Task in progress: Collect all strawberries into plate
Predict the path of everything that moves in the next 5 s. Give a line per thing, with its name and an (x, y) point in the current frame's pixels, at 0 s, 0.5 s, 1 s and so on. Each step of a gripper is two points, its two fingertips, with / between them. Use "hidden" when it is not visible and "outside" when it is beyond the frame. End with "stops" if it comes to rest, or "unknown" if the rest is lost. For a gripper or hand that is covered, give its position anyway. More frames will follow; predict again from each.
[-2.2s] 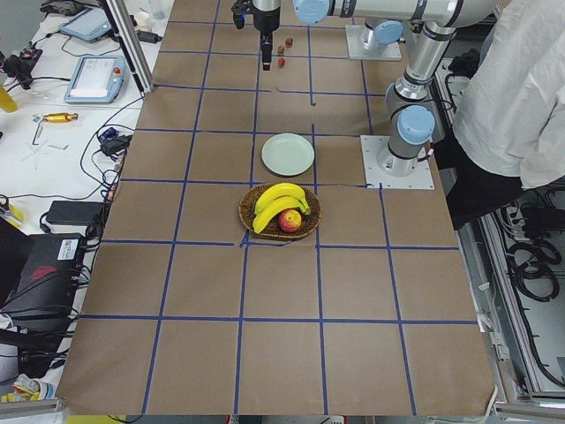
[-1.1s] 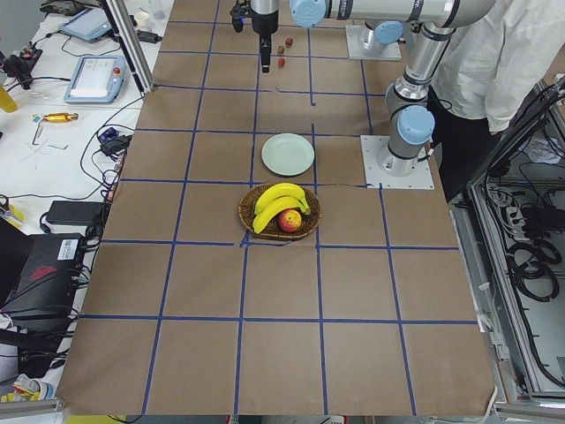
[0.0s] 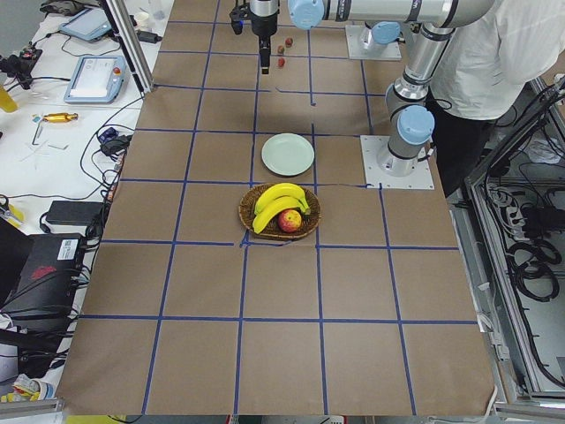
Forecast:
red strawberry: (289, 42) (289, 42) (289, 42) (289, 42) (286, 55) (282, 70) (279, 84) (280, 90) (281, 96) stops
robot's right gripper: (278, 15)/(276, 4) (287, 35)/(284, 25) (291, 46)/(287, 36) (291, 47)/(288, 40) (284, 42)/(283, 38) (276, 50)/(276, 46) (280, 88)/(280, 84) (282, 102)/(283, 95) (273, 82)/(273, 69) (274, 53)/(273, 41) (284, 52)/(283, 40)

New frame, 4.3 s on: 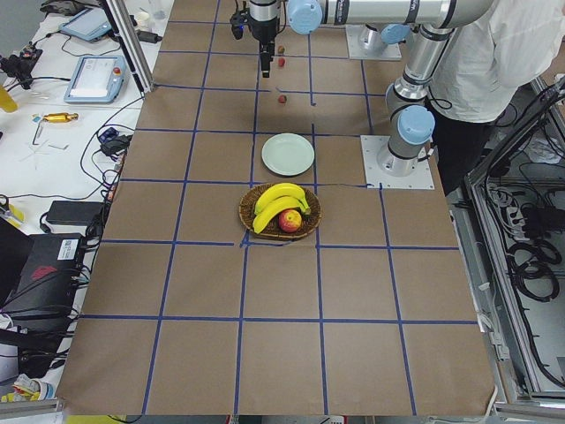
red strawberry: (281, 49) (281, 49) (281, 49) (280, 49) (279, 49) (277, 56) (276, 70) (278, 94) (279, 111) stops
robot's right gripper: (271, 63)/(270, 51) (280, 51)/(279, 39) (285, 53)/(284, 42) (285, 54)/(283, 45) (283, 54)/(283, 48) (273, 52)/(273, 47) (279, 78)/(280, 73) (279, 112)/(280, 107) (282, 117)/(284, 112) (280, 107)/(282, 97) (280, 76)/(280, 62)

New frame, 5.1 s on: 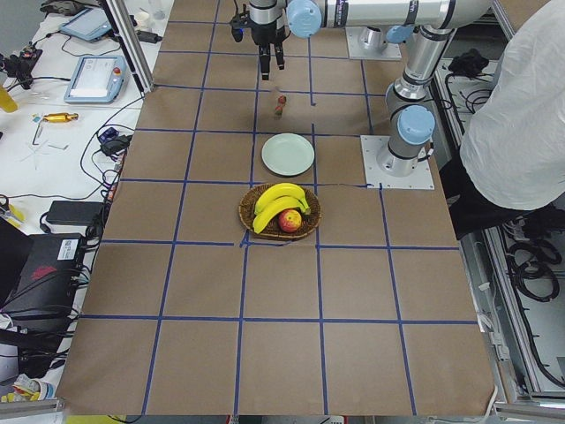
red strawberry: hidden hidden (281, 62) (281, 62) (277, 61) (272, 66) (271, 89) (271, 103) stops
robot's right gripper: (282, 71)/(281, 57) (285, 66)/(282, 54) (286, 67)/(284, 56) (286, 68)/(284, 60) (282, 65)/(281, 60) (273, 67)/(273, 63) (275, 96)/(276, 92) (273, 107)/(274, 102) (268, 104)/(270, 93) (264, 60)/(265, 49) (270, 16)/(268, 4)

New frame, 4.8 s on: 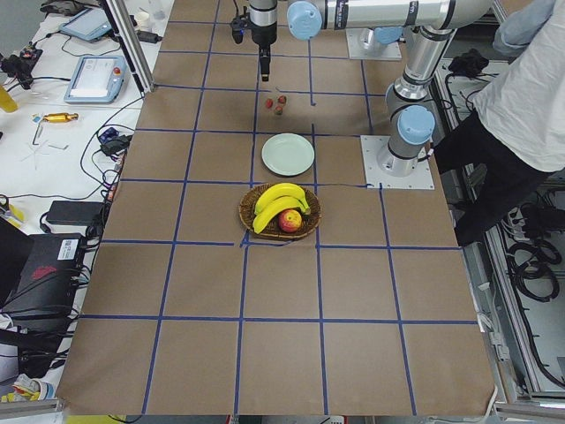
robot's left gripper: (265, 82)/(265, 64) (266, 82)/(265, 65) (266, 83)/(265, 65) (266, 82)/(265, 64) (266, 81)/(265, 64) (266, 81)/(266, 64) (266, 89)/(266, 73) (261, 99)/(262, 83) (260, 104)/(260, 89) (265, 109)/(266, 97) (267, 111)/(267, 101)
robot's right gripper: (270, 29)/(269, 17) outside outside outside outside outside outside stops

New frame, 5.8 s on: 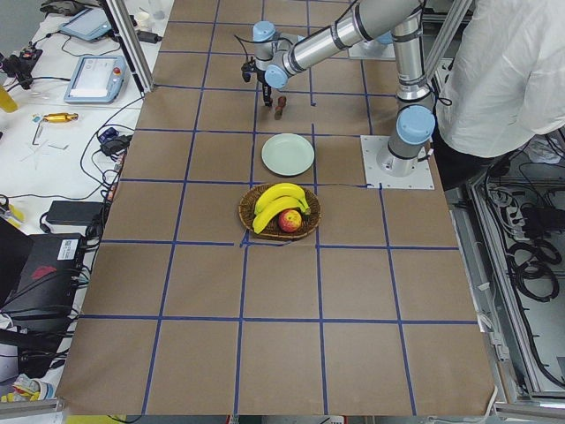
red strawberry: (278, 110) (278, 110) (278, 110) hidden hidden (278, 110) (278, 110) (278, 110) (278, 110) (276, 109) (275, 122)
red strawberry: (268, 102) (269, 106) (270, 111) (277, 138) (275, 149) (271, 151) stops
robot's left gripper: (268, 106)/(268, 101) (259, 97)/(259, 91) (269, 116)/(270, 111) (280, 147)/(281, 141) (275, 146)/(277, 134) (275, 121)/(272, 105) (278, 117)/(274, 102) (276, 119)/(273, 107) (279, 119)/(277, 109) (277, 115)/(275, 109) (271, 129)/(270, 122)

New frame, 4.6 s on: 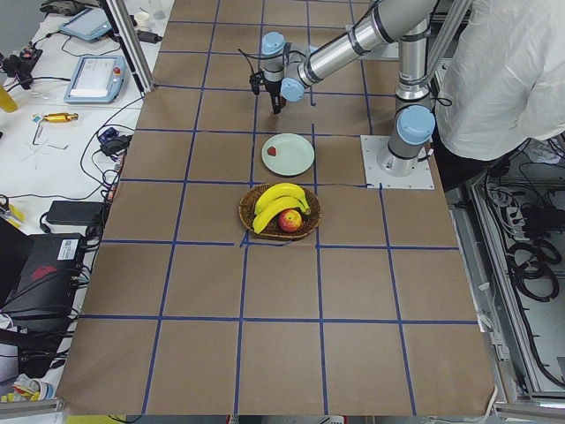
red strawberry: (282, 99) (282, 99) (282, 99) hidden hidden hidden hidden (281, 100) (280, 98) (278, 101) (274, 126)
red strawberry: (276, 109) (275, 123) (274, 138) (277, 145) (282, 146) stops
robot's left gripper: (276, 115)/(275, 108) (271, 131)/(270, 125) (270, 149)/(270, 142) (276, 150)/(276, 138) (278, 129)/(275, 112) (281, 109)/(277, 94) (280, 108)/(275, 94) (281, 106)/(276, 95) (284, 105)/(282, 100) (275, 103)/(273, 98) (267, 129)/(267, 124)

